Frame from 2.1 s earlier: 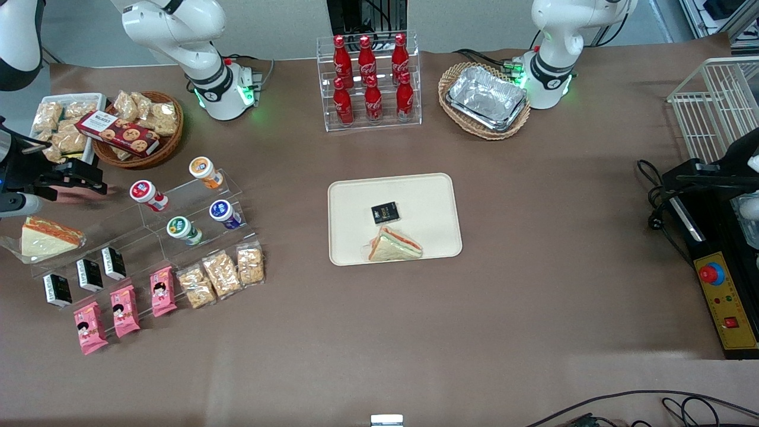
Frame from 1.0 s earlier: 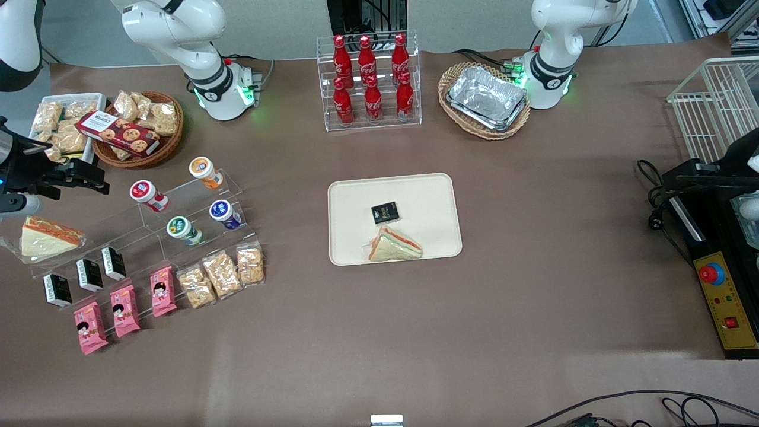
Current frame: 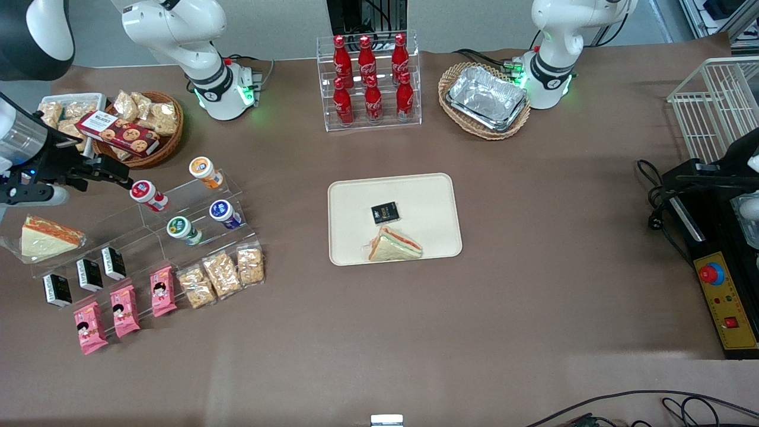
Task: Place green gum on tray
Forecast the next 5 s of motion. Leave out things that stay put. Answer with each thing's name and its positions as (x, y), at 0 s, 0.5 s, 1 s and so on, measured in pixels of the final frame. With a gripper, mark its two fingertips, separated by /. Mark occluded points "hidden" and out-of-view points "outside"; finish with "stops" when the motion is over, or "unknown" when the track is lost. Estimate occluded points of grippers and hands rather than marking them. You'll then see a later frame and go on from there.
green gum bottle: (184, 230) (184, 230) (184, 230) (184, 230) (184, 230) (184, 230) (184, 230) (176, 227) (182, 212) (210, 189) (260, 175)
gripper: (89, 187)/(130, 185) (110, 196)/(149, 195) (132, 212)/(168, 212) (151, 227)/(184, 227) (161, 225)/(194, 225) (165, 227)/(197, 227) (175, 229)/(195, 229) (171, 230)/(191, 229) (131, 204)/(154, 201) (156, 182)/(181, 181) (250, 157)/(275, 159)

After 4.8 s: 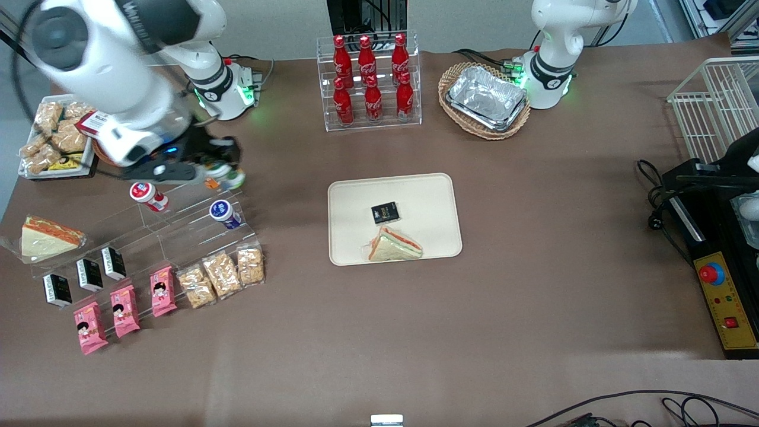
green gum bottle: (225, 176) (305, 175) (343, 188) (345, 191) (347, 194) stops
gripper: (213, 165)/(238, 165) (293, 165)/(317, 167) (331, 185)/(352, 186) (337, 186)/(355, 187) (337, 194)/(355, 194) (336, 194)/(358, 195) (331, 193)/(361, 195) (325, 194)/(356, 196) (281, 190)/(317, 195) (216, 209)/(257, 212) (116, 215)/(162, 213)

